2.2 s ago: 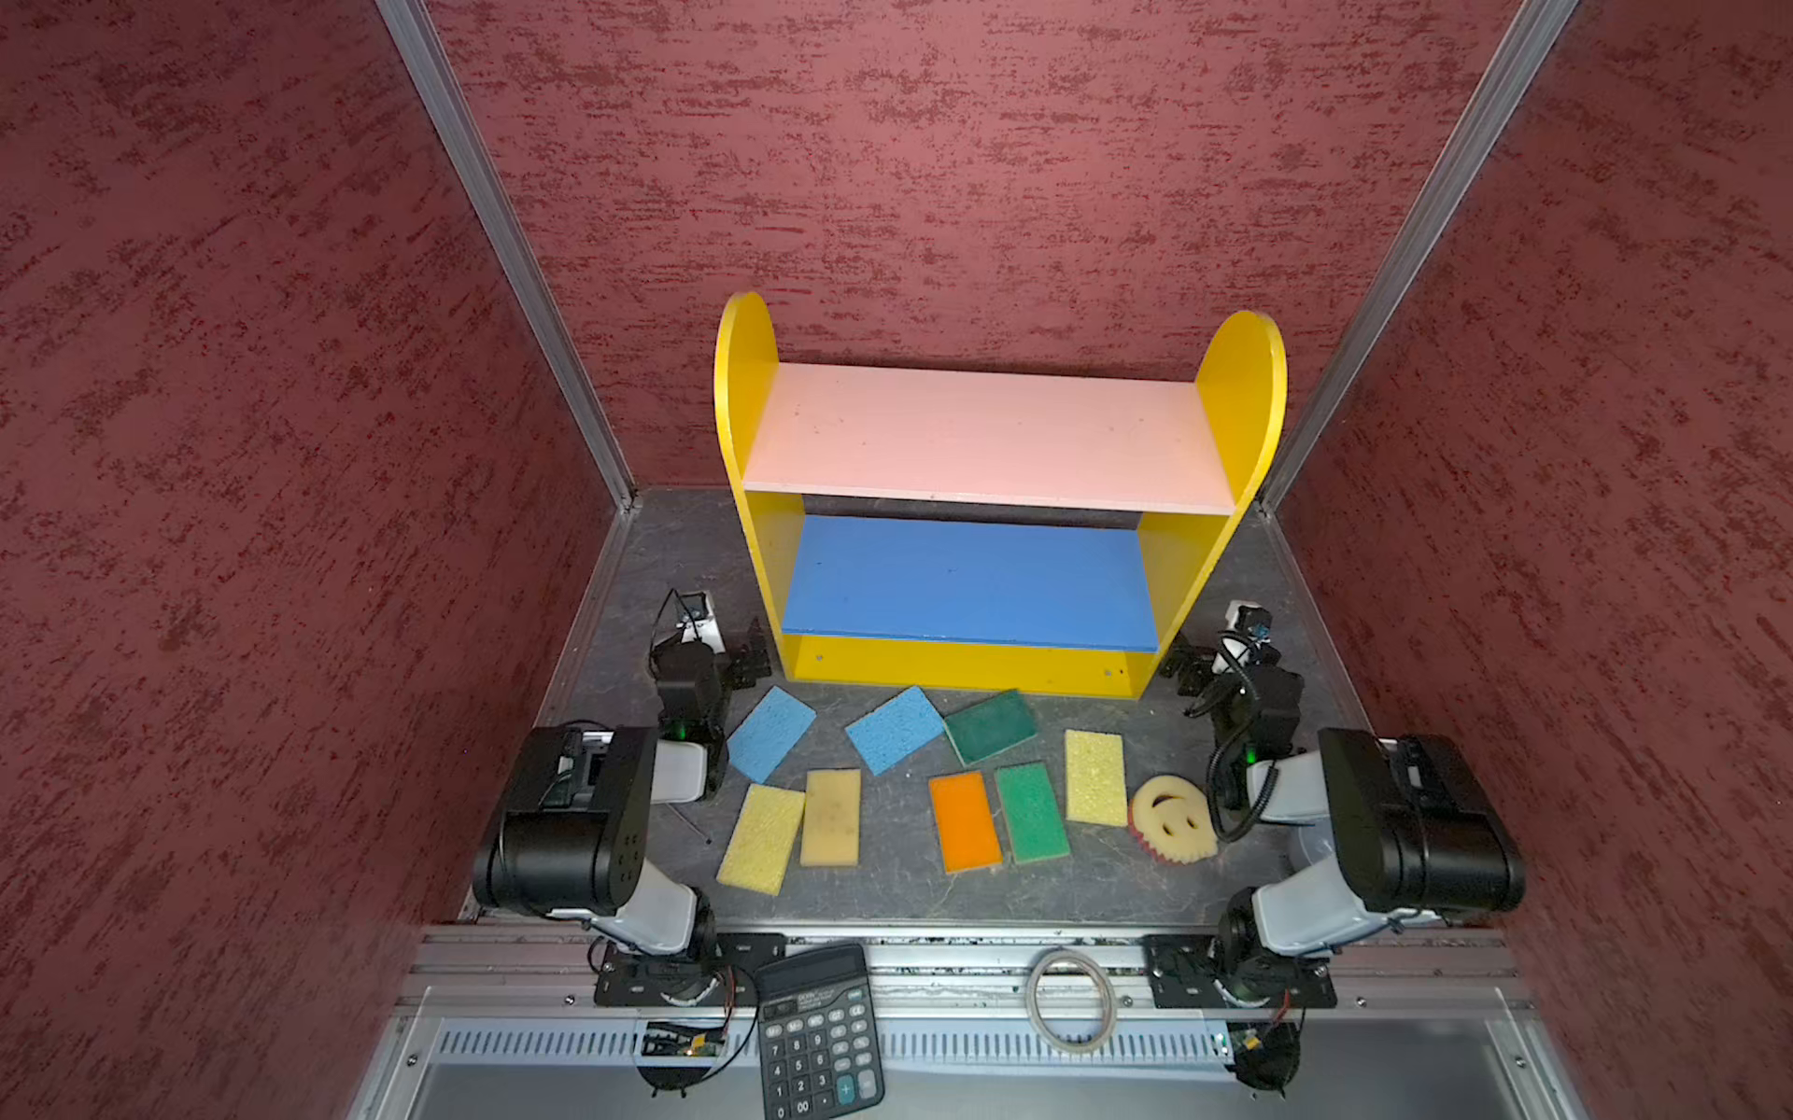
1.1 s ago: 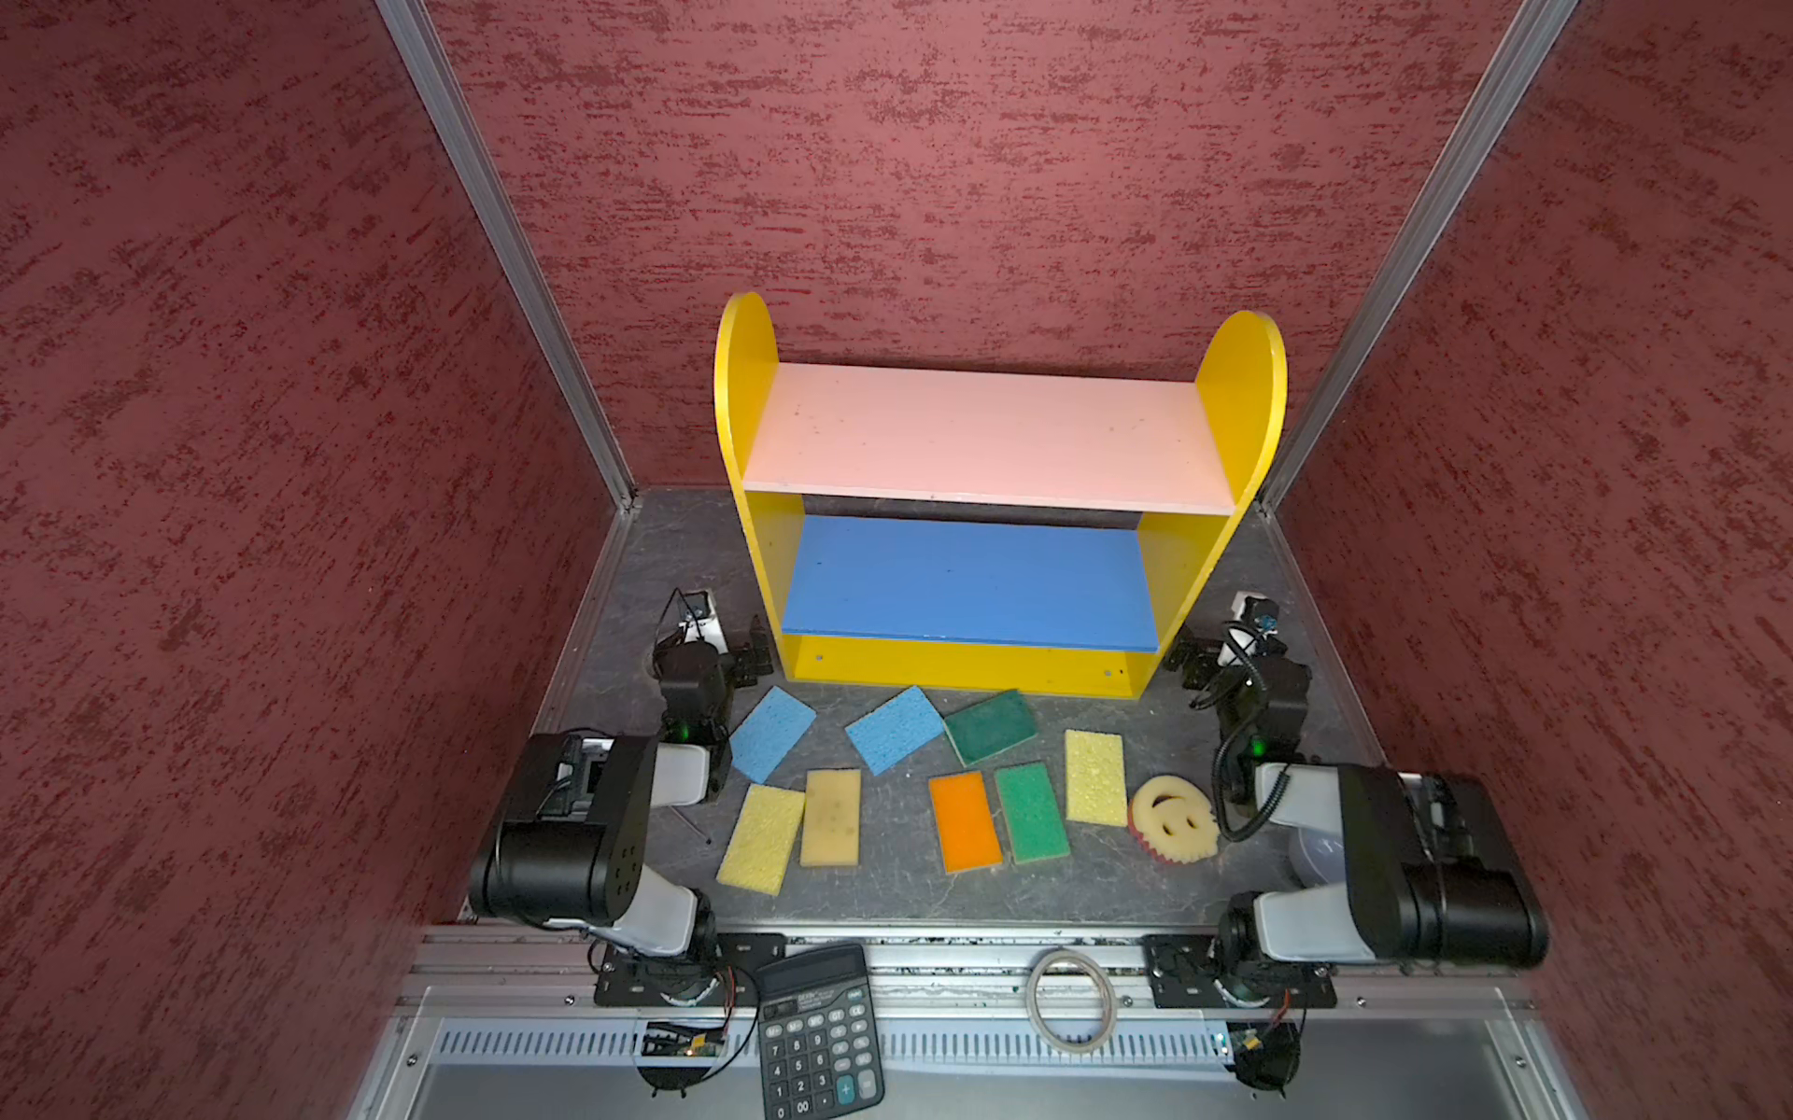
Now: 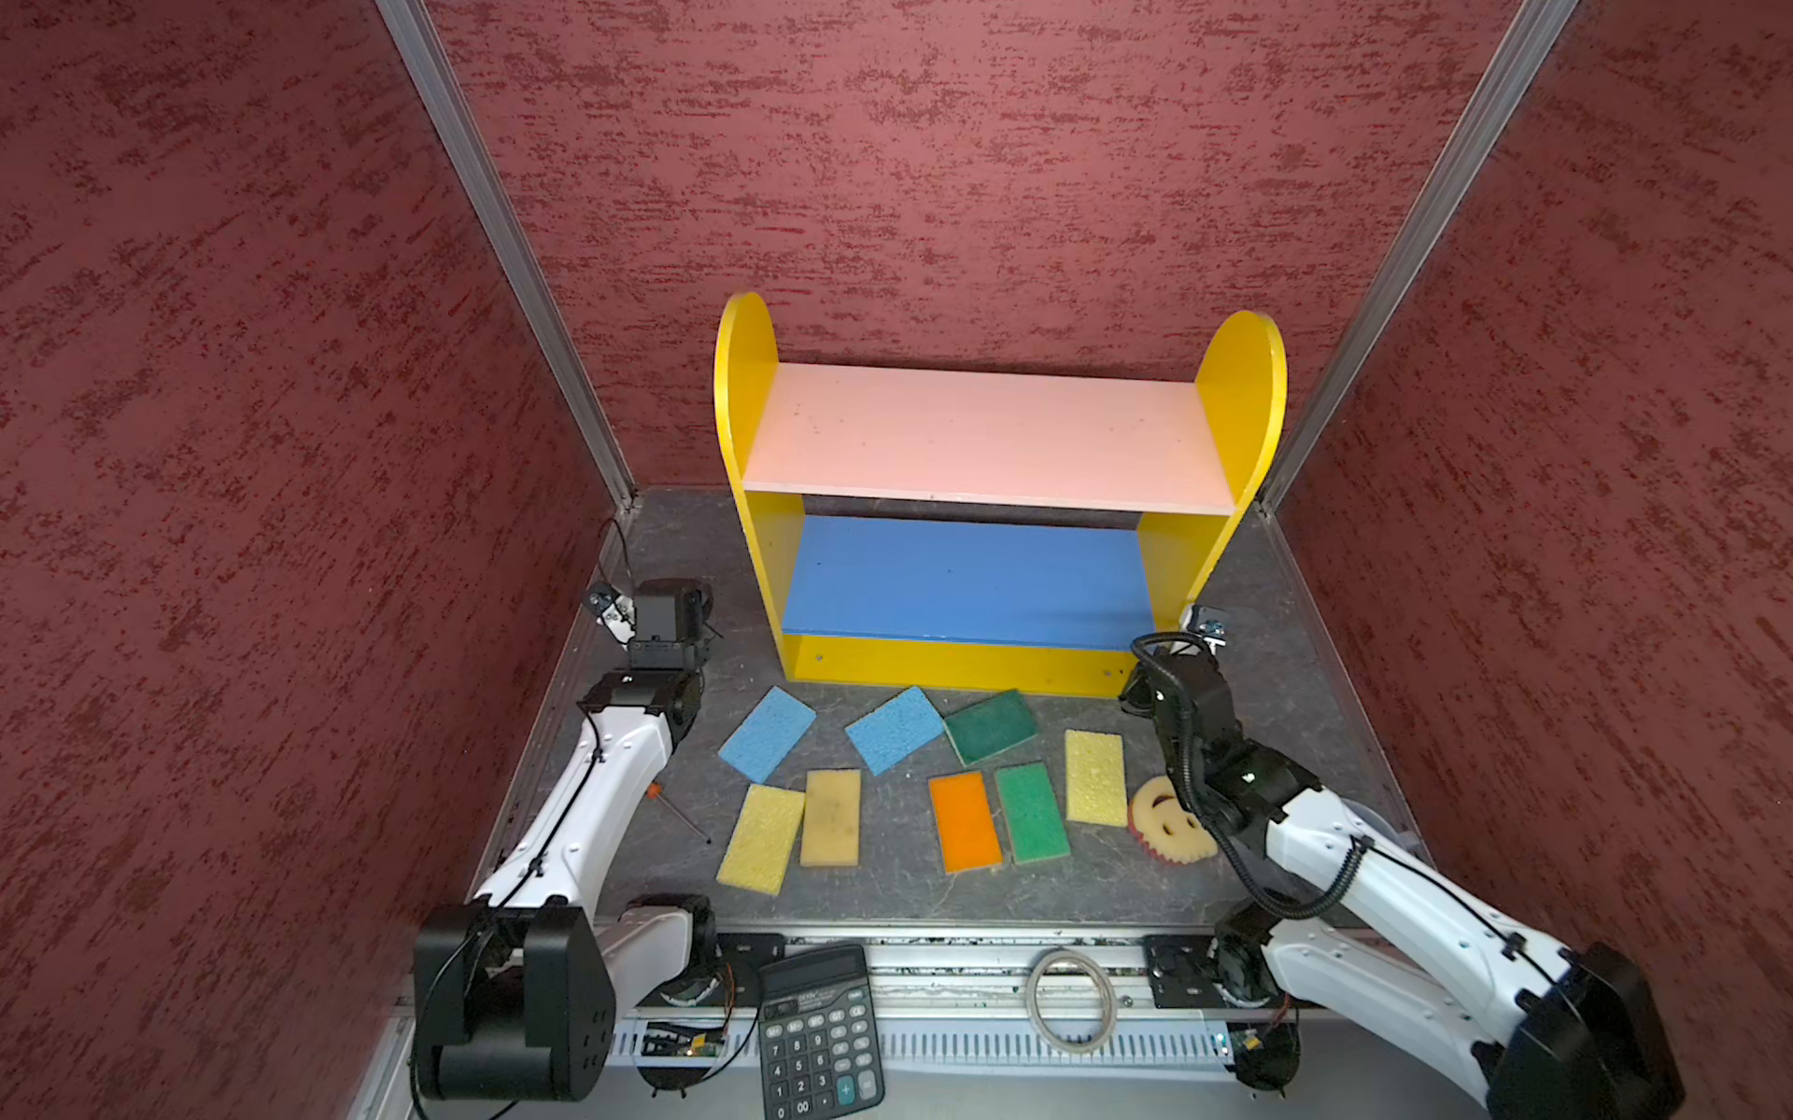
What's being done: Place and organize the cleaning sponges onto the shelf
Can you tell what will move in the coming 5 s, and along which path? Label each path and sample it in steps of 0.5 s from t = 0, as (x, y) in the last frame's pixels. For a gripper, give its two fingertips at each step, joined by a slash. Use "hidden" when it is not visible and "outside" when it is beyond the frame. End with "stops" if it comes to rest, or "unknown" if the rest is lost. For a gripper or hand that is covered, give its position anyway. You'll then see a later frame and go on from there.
yellow shelf with pink and blue boards: (989, 510) (991, 509) (1002, 495) (1013, 478) stops
robot's left gripper: (671, 639)/(675, 635) (755, 679)/(755, 679) (793, 651)/(794, 651) (810, 635)/(811, 634) (836, 649)/(838, 648) (908, 682)/(919, 679) (940, 705)/(960, 701) (974, 699)/(992, 696) (954, 691)/(976, 685) (965, 705)/(984, 700) (950, 696)/(978, 688)
robot's right gripper: (1156, 652)/(1156, 652) (1115, 665)/(1115, 665) (1113, 643)/(1113, 643) (1113, 629)/(1113, 629) (1054, 673)/(1054, 673) (1026, 723)/(1041, 729) (1015, 728)/(1029, 736) (1008, 670)/(1032, 685) (1007, 709)/(1030, 724) (998, 714)/(999, 715) (996, 696)/(997, 697)

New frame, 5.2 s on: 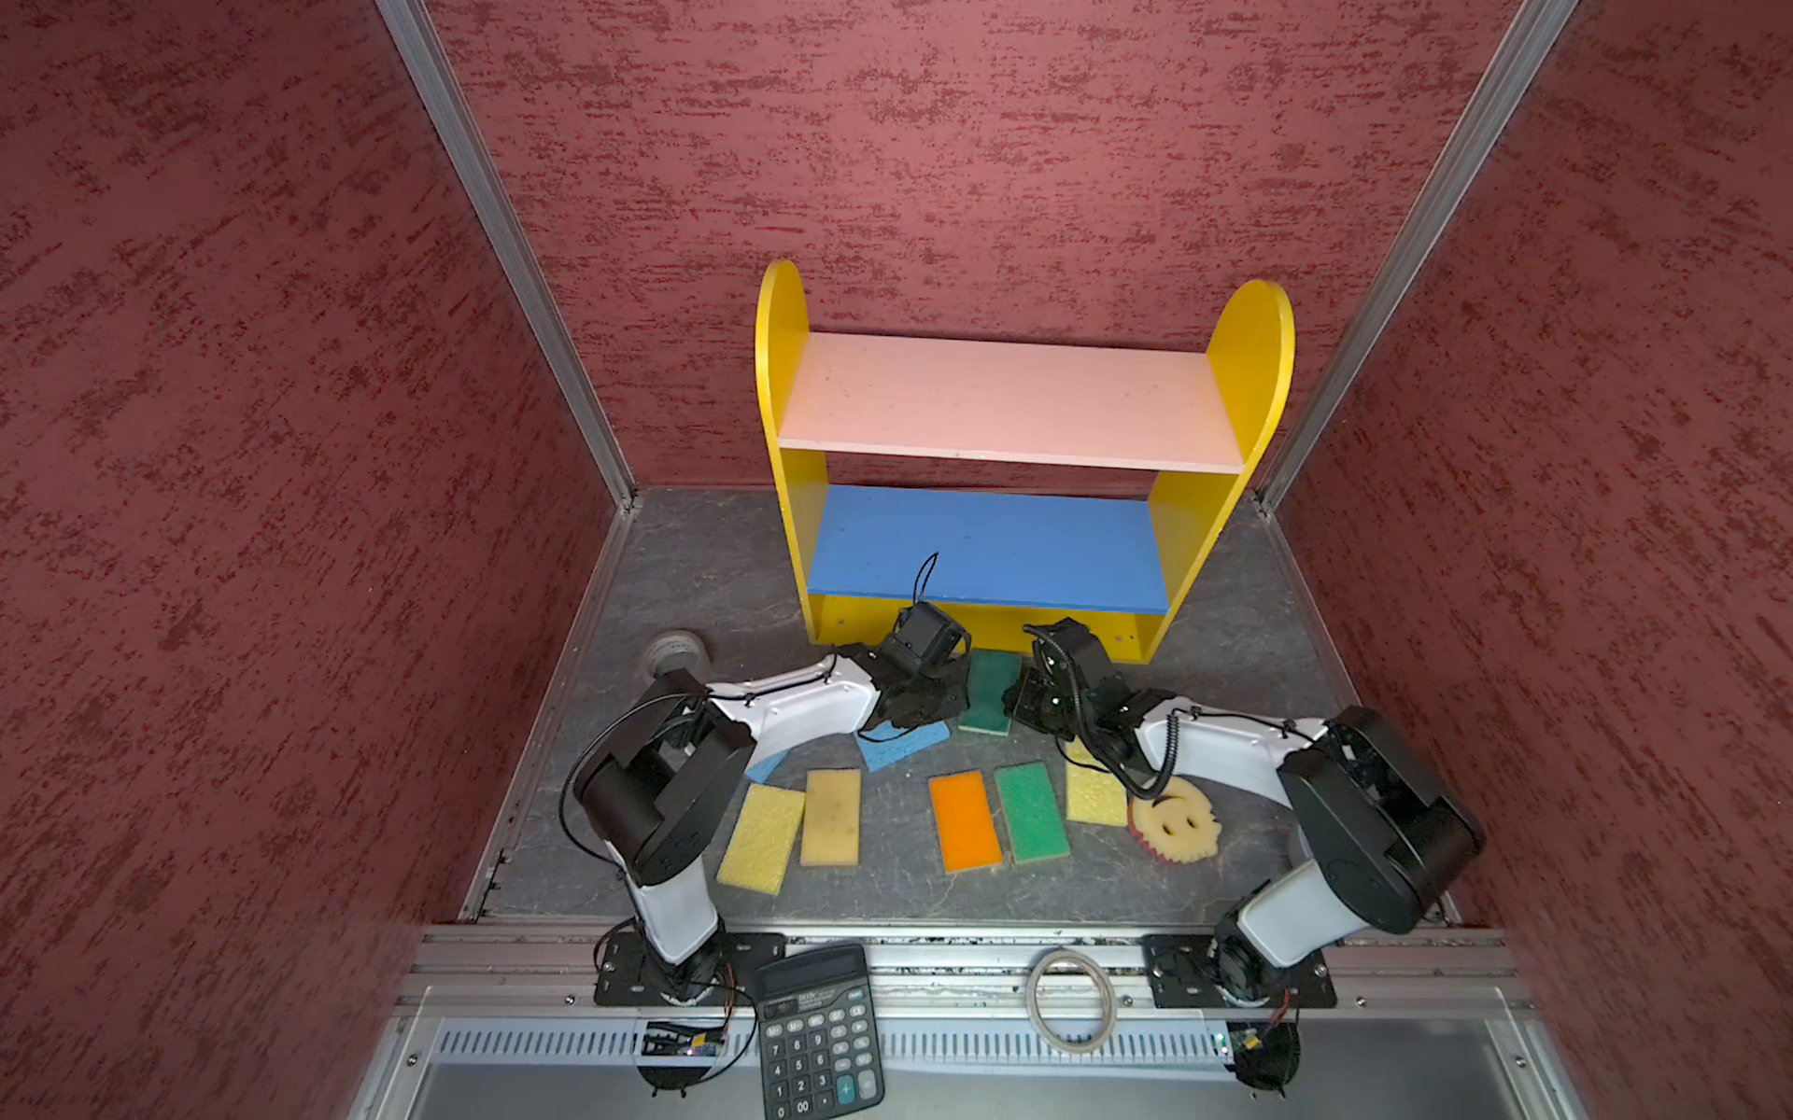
dark green sponge: (989, 692) (997, 683) (967, 675) (922, 665) (902, 661) (896, 657) (880, 654) (866, 651) (863, 650) (876, 659) (902, 665)
blue sponge: (899, 734) (888, 734) (841, 731) stops
robot's left gripper: (950, 702)/(958, 700) (912, 724)/(914, 724) (863, 696)/(889, 685) (893, 682)/(929, 664) (885, 674)/(918, 656) (886, 653)/(895, 647) (878, 652)/(881, 650) (861, 649)/(863, 647) (859, 645)/(862, 643) (841, 658)/(867, 634) (812, 657)/(851, 630)
robot's right gripper: (1005, 696)/(1006, 697) (1014, 687)/(1015, 687) (981, 681)/(982, 681) (928, 668)/(928, 668) (917, 662)/(917, 662) (908, 659)/(908, 659) (895, 670)/(908, 678) (884, 677)/(895, 687) (882, 676)/(886, 680) (893, 683)/(893, 683) (929, 694)/(930, 695)

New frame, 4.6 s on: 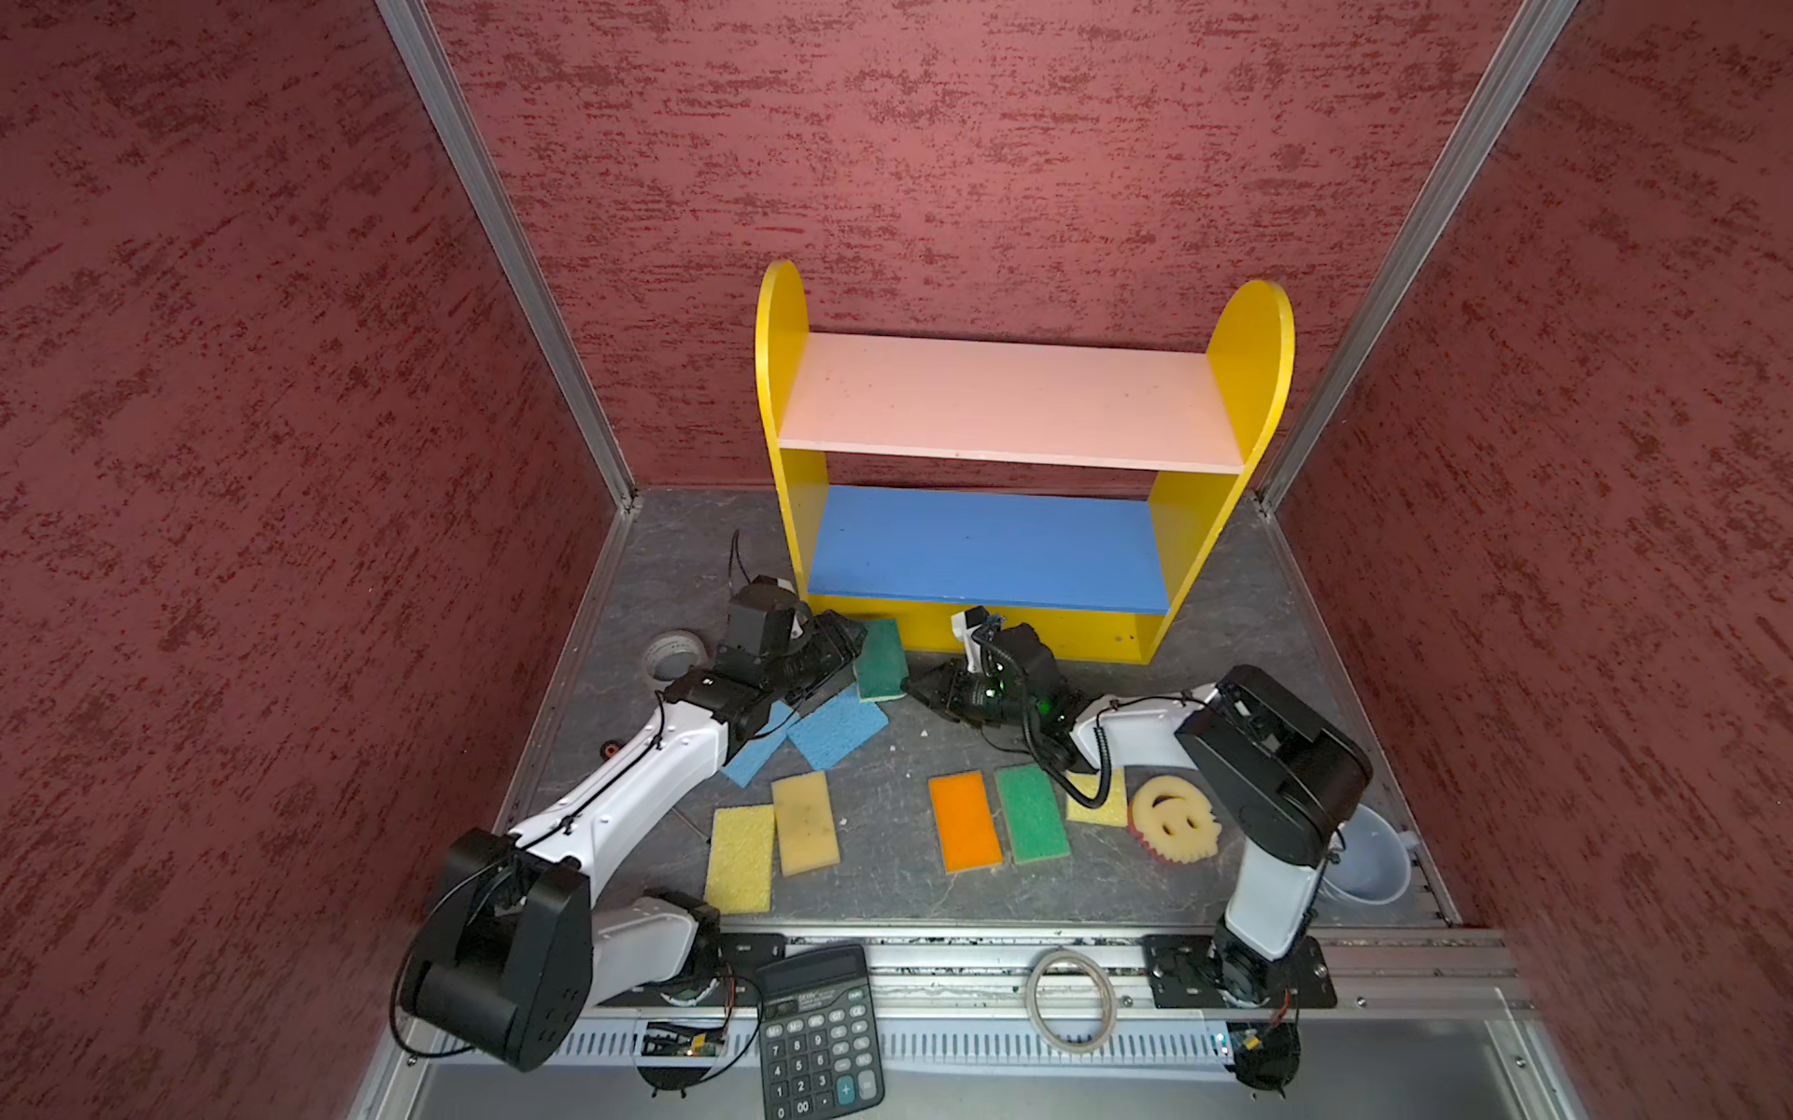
dark green sponge: (880, 661) (908, 666) (891, 647) (885, 636) (887, 623) stops
robot's left gripper: (835, 654)/(864, 629) (810, 661)/(850, 633) (803, 689)/(845, 661) (804, 707)/(846, 680) (802, 724)/(845, 698) stops
robot's right gripper: (902, 685)/(903, 685) (927, 690)/(928, 690) (913, 671)/(914, 671) (906, 659)/(907, 659) (907, 648)/(907, 648) (911, 644)/(912, 644) (903, 633)/(914, 636) (906, 628)/(928, 635) (892, 656)/(892, 656) (882, 663)/(882, 663) (889, 639)/(889, 639)

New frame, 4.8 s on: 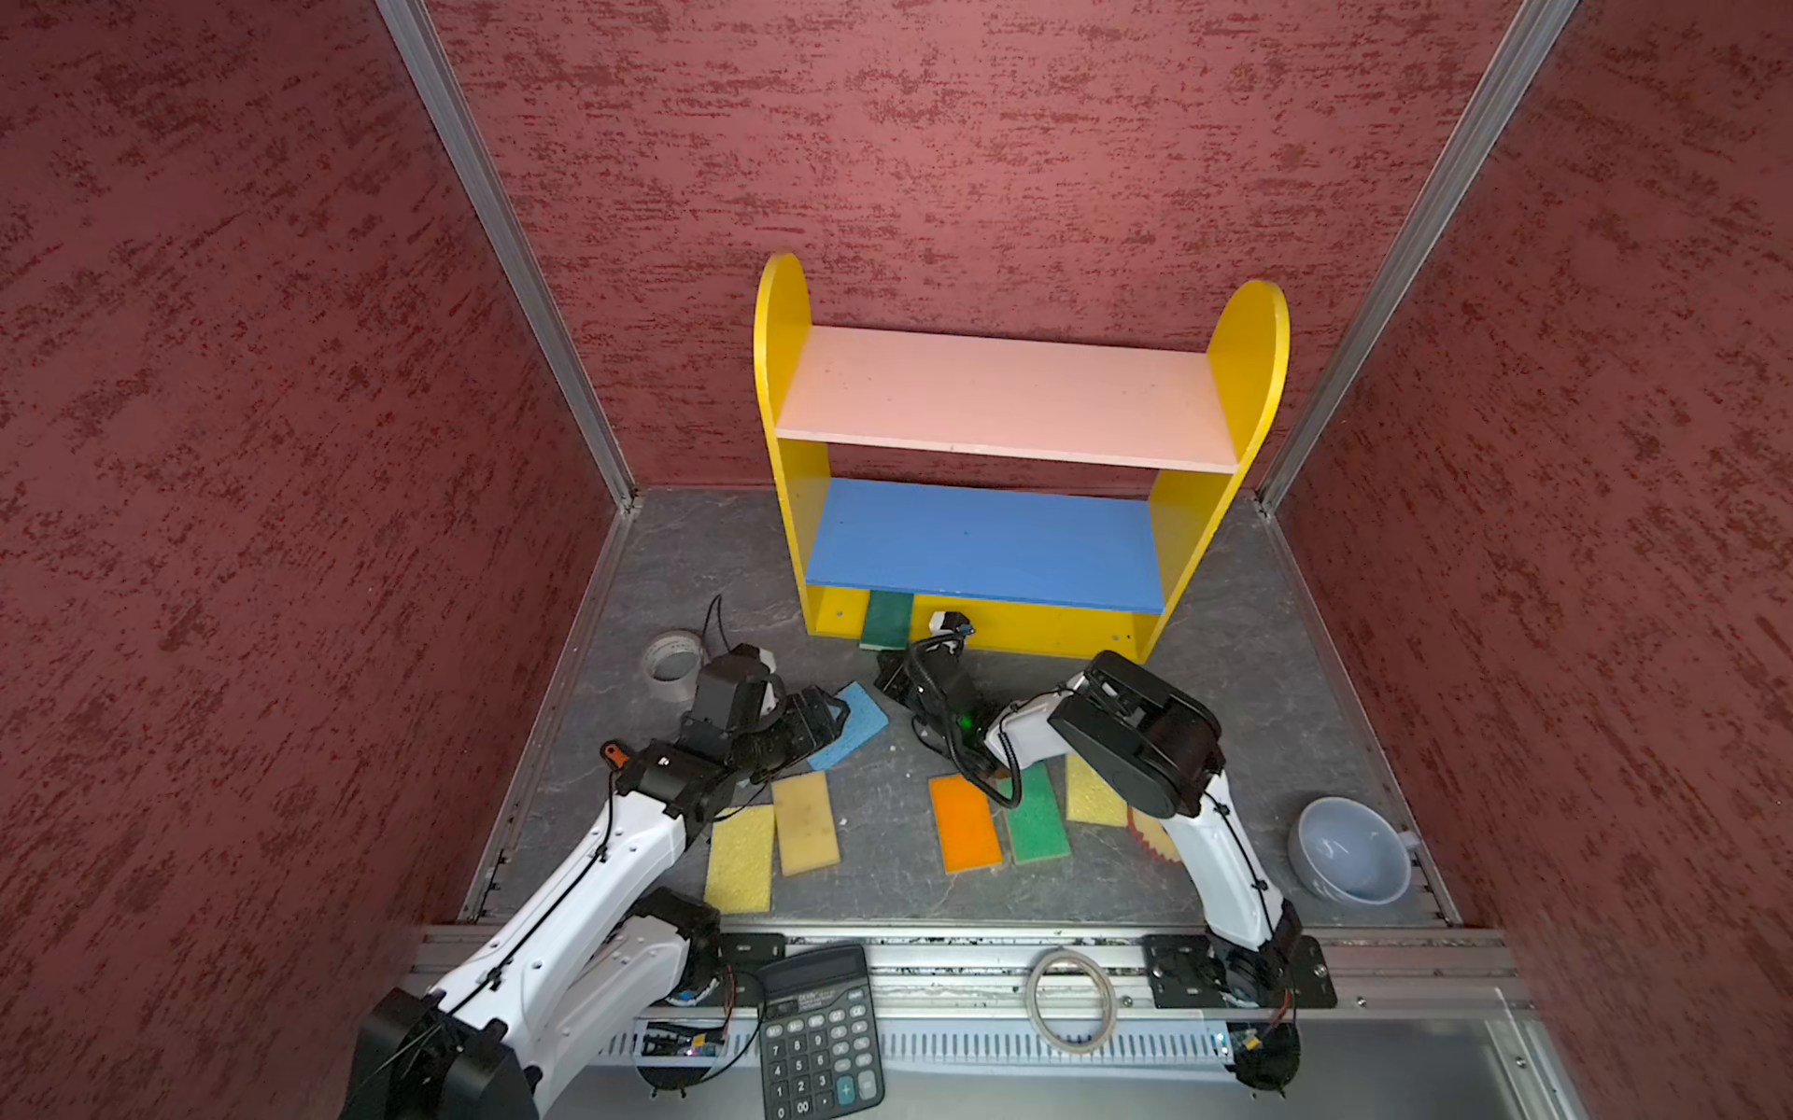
robot's left gripper: (804, 737)/(847, 710) (805, 738)/(848, 710) (805, 740)/(849, 712) (806, 740)/(849, 712) (797, 715)/(837, 689) (798, 662)/(805, 656) (816, 658)/(819, 656) (836, 655)/(840, 651) (833, 659)/(845, 651) (812, 685)/(847, 663) (879, 706)/(918, 692)
robot's right gripper: (886, 652)/(886, 652) (886, 632)/(886, 632) (891, 628)/(891, 628) (885, 631)/(885, 631) (938, 653)/(938, 653) (1100, 656)/(1100, 656) (1154, 629)/(1154, 629) (1155, 625)/(1155, 625) (1112, 613)/(1114, 614) (892, 706)/(917, 700) (964, 730)/(988, 726)

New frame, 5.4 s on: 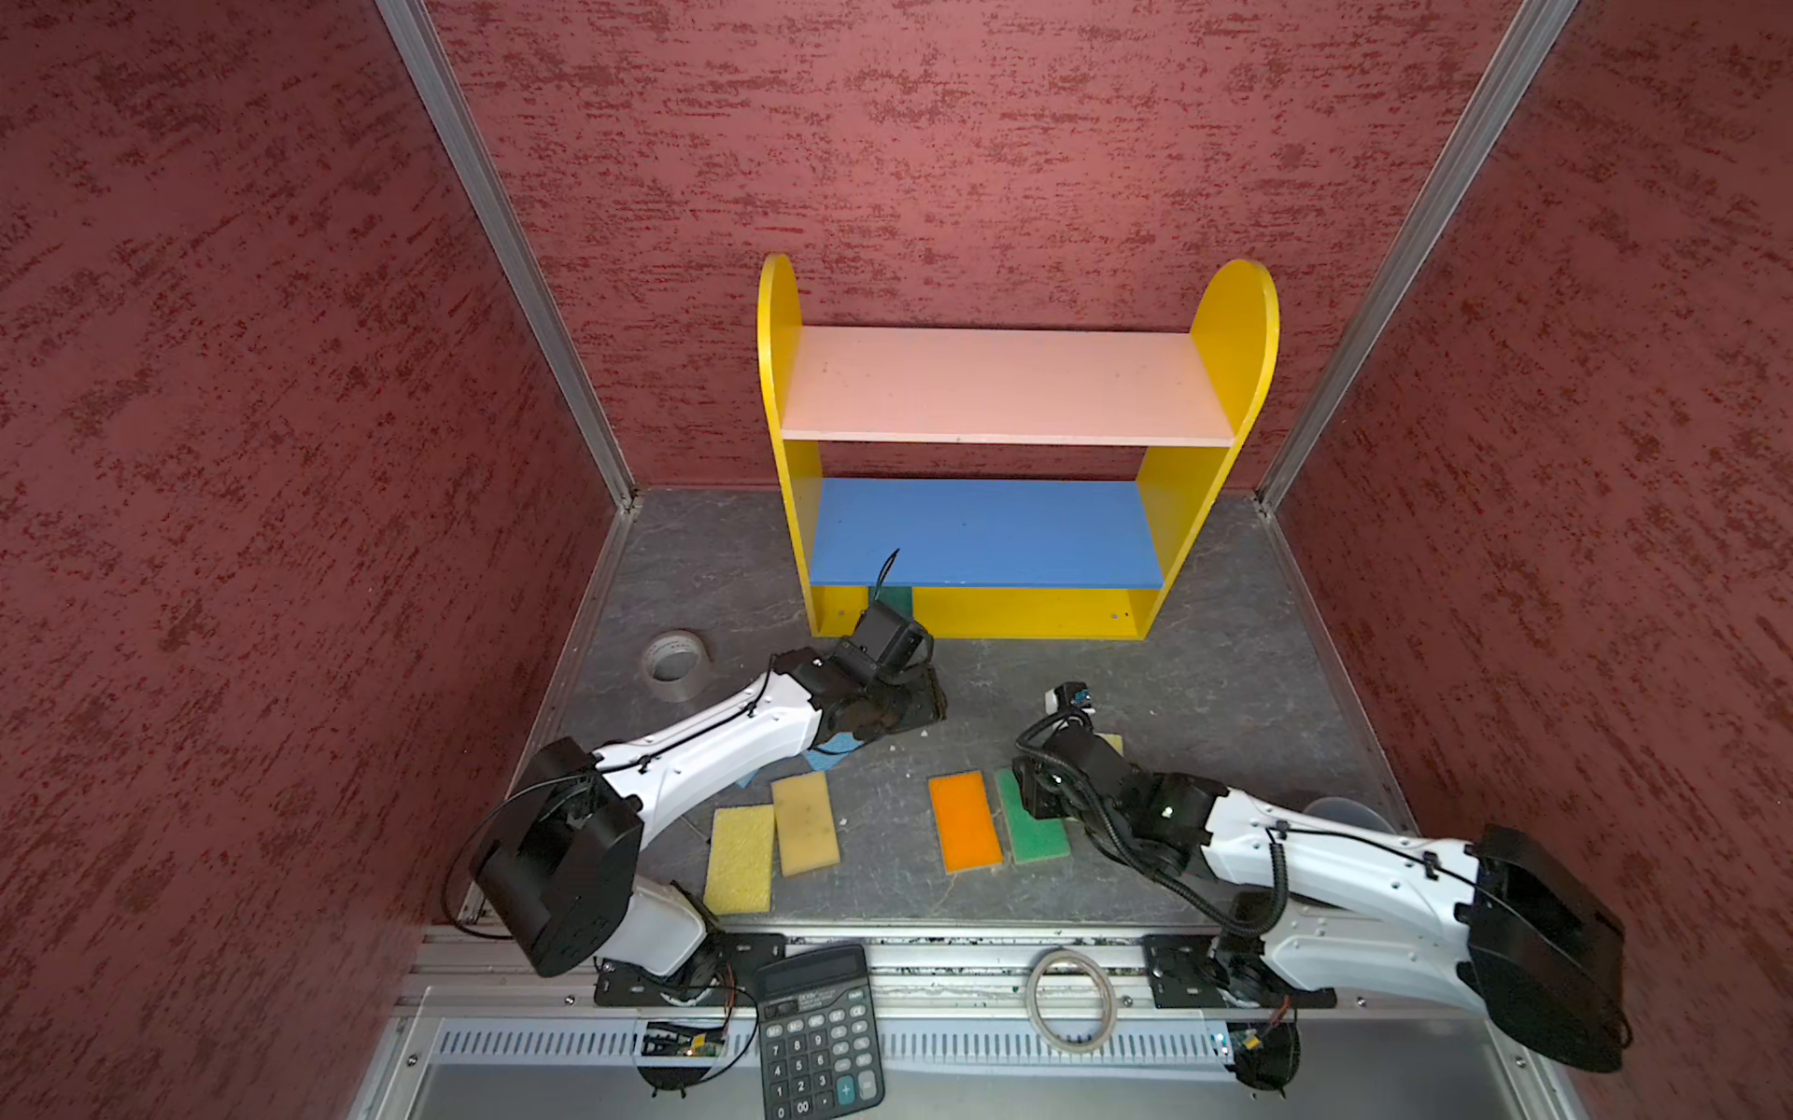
orange sponge: (964, 823) (964, 823) (964, 823) (964, 823) (965, 820) (968, 767) (970, 700) (971, 698) (973, 696) (970, 672) (964, 634)
robot's left gripper: (903, 716)/(945, 703) (907, 725)/(952, 714) (900, 778)/(947, 767) (914, 787)/(953, 781) (934, 794)/(950, 793) (931, 742)/(932, 742) (949, 675)/(950, 674) (949, 675)/(950, 675) (939, 674)/(961, 669) (918, 644)/(950, 637) (887, 674)/(922, 665)
robot's right gripper: (1013, 767)/(1046, 765) (1014, 777)/(1057, 774) (1022, 778)/(1065, 776) (1022, 780)/(1066, 777) (1011, 759)/(1055, 756) (1015, 741)/(1058, 739) (985, 690)/(1019, 693) (979, 709)/(1007, 716) (990, 707)/(990, 707) (993, 692)/(993, 692) (983, 650)/(983, 650)

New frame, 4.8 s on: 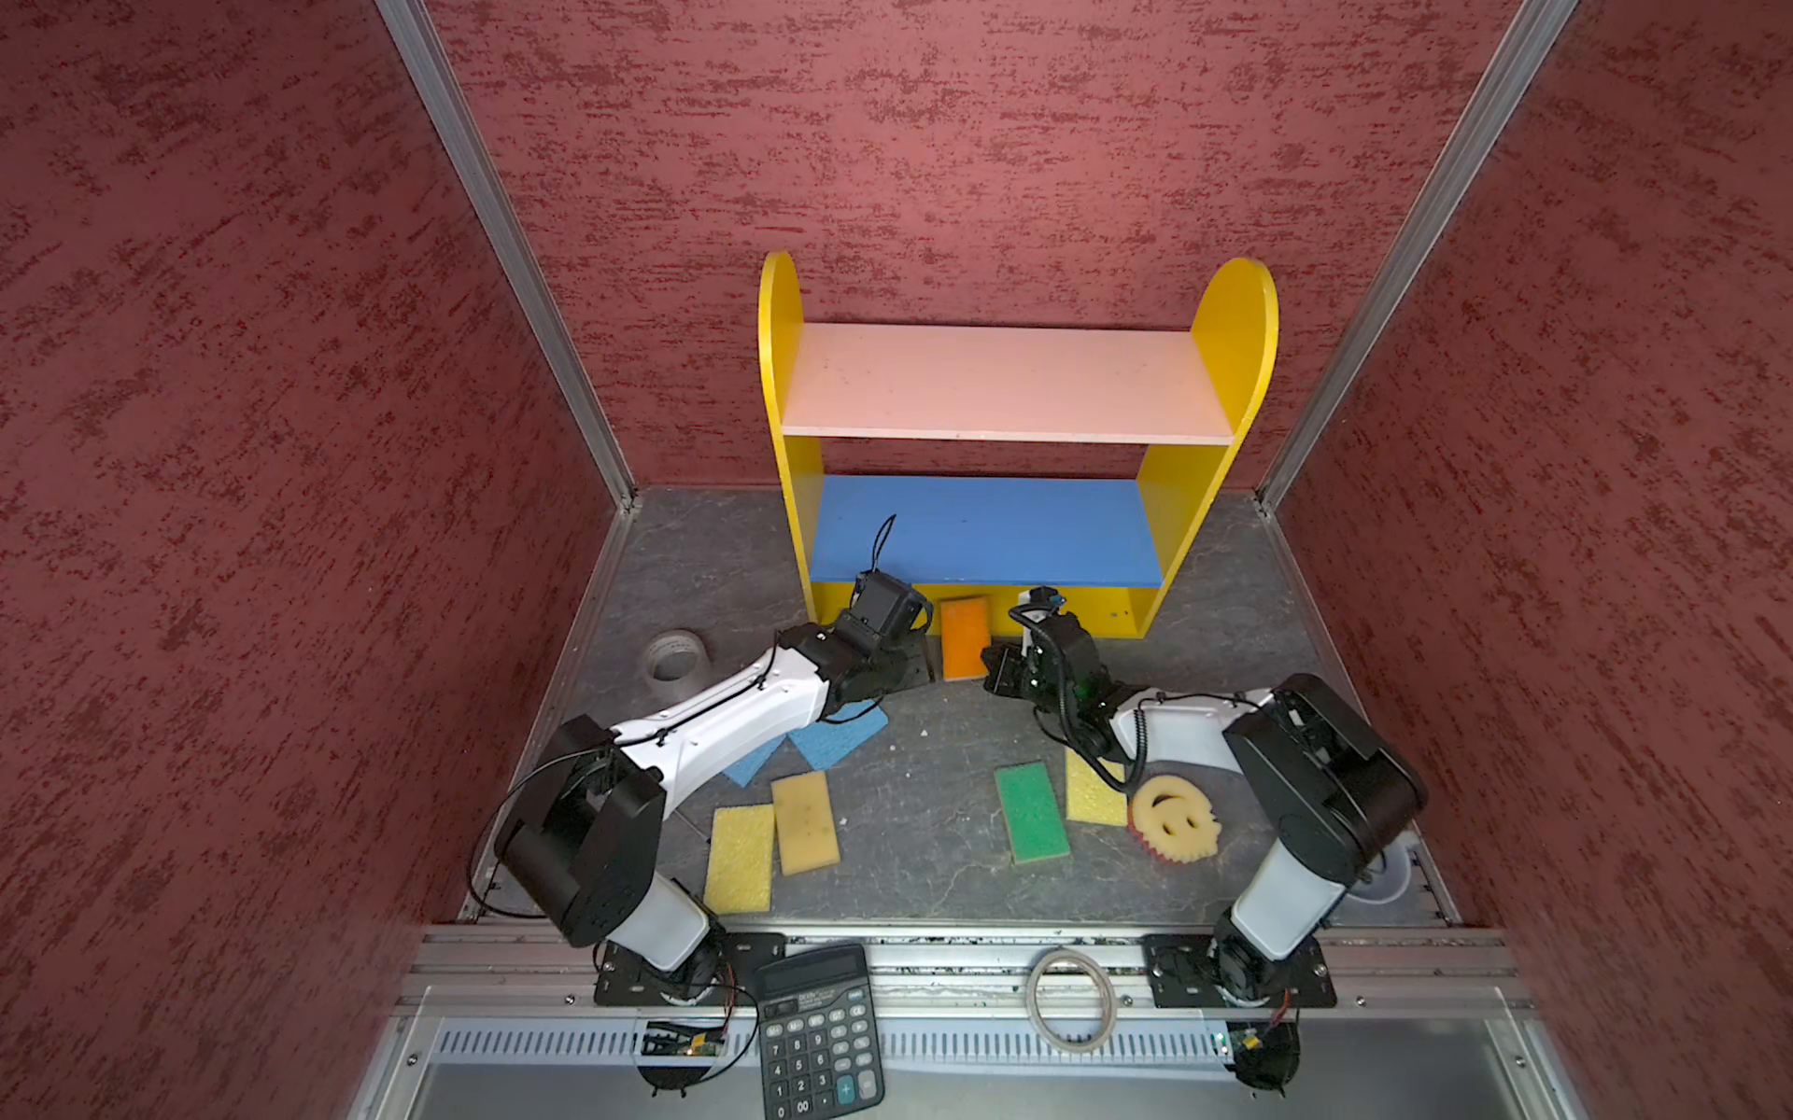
robot's right gripper: (986, 653)/(986, 653) (982, 638)/(982, 638) (986, 636)/(999, 636) (1007, 631)/(1007, 631) (965, 685)/(965, 685) (960, 661)/(960, 661) (970, 648)/(970, 648) (998, 682)/(1002, 685) (1004, 680)/(1017, 687) (999, 675)/(1017, 682) (997, 654)/(1016, 660)

